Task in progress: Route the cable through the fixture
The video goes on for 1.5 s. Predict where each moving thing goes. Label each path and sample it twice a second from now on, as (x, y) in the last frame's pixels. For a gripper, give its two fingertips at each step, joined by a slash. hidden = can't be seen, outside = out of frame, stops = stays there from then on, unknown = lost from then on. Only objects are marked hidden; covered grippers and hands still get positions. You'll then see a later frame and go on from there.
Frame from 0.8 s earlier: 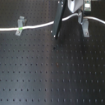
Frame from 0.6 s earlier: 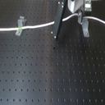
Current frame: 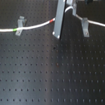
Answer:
white cable with colored marks: (54, 20) (54, 17) (54, 22) (54, 28)
robot gripper: (74, 15)/(73, 13) (76, 8)/(74, 6) (77, 19)/(76, 16) (78, 29)/(77, 26)

